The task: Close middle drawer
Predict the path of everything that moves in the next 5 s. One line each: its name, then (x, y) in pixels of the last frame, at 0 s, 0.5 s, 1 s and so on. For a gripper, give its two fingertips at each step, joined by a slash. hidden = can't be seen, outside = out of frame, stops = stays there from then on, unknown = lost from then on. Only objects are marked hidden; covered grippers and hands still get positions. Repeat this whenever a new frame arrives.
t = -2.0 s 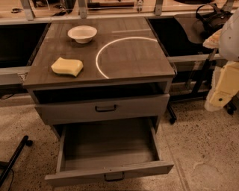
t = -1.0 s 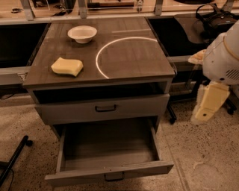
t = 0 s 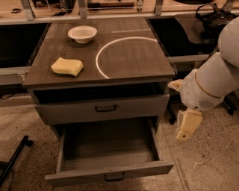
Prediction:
robot gripper: (169, 85)/(177, 141) (166, 97)/(174, 151) (162, 110)/(168, 163) (159, 120)/(162, 172) (156, 127)/(159, 176) (155, 134)/(156, 182) (154, 142)/(153, 187) (153, 156)/(151, 181) (152, 169)/(152, 173) (151, 169)/(151, 173) (150, 170)/(150, 175)

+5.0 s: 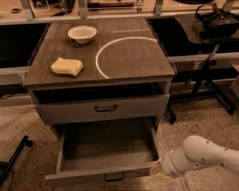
gray wooden drawer with black handle: (109, 150) (109, 150) (109, 149) (109, 146) (109, 143) (108, 139) (108, 135) (108, 131) (108, 128) (108, 125) (107, 122)
robot gripper: (150, 170)/(150, 175) (148, 172)/(149, 177) (148, 172)/(148, 176) (147, 169)/(147, 173) (146, 166)/(146, 170) (145, 160)/(145, 164) (144, 155)/(144, 159) (143, 150)/(143, 153) (143, 145)/(143, 148) (142, 141)/(142, 145) (140, 137)/(140, 141)

